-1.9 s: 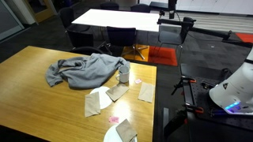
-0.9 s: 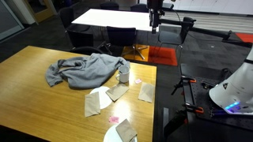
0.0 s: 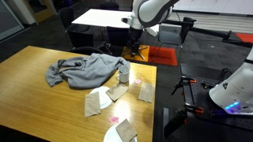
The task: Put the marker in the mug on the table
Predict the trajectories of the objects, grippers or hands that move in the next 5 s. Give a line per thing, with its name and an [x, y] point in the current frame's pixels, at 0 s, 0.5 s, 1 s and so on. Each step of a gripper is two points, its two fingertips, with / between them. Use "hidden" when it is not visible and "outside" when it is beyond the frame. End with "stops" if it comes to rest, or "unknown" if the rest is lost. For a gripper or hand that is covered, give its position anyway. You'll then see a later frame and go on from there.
gripper: [128, 48]/[132, 56] [127, 54]/[130, 61] [127, 55]/[130, 62] [127, 56]/[130, 63] [125, 59]/[129, 65] [124, 64]/[127, 69] [122, 68]/[124, 72] [120, 68]/[122, 72] [120, 68]/[122, 72] [121, 68]/[122, 72] [122, 68]/[124, 71]

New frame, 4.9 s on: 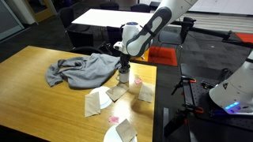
black and white marker: hidden hidden hidden hidden hidden hidden hidden hidden hidden [126, 68] [131, 63]
gripper: [122, 68]/[124, 72] [123, 69]/[125, 72] [124, 70]/[126, 73] [124, 71]/[125, 74] [123, 71]/[124, 74] [121, 72]/[123, 75] [121, 73]/[122, 75] [120, 72]/[121, 74] [119, 69]/[120, 71] [118, 63]/[119, 65] [118, 56]/[119, 58]

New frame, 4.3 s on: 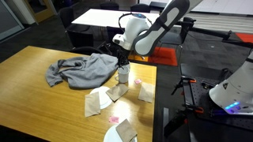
black and white marker: [124, 70] [129, 65] [135, 60] [140, 57] [144, 62] [146, 66] [144, 69] [143, 71] [143, 72] stops
gripper: [118, 65]/[119, 67] [117, 59]/[118, 61] [125, 52]/[126, 54] [136, 51]/[136, 53] [141, 57]/[140, 59] [143, 61]/[142, 62] [141, 64]/[140, 66] [141, 67]/[140, 69] [141, 67]/[139, 71] [139, 64]/[135, 71] [135, 61]/[131, 68]

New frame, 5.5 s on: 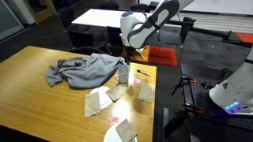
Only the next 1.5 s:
gripper: [132, 56]/[128, 64] [128, 55]/[125, 63] [126, 53]/[123, 62] [125, 52]/[123, 62]

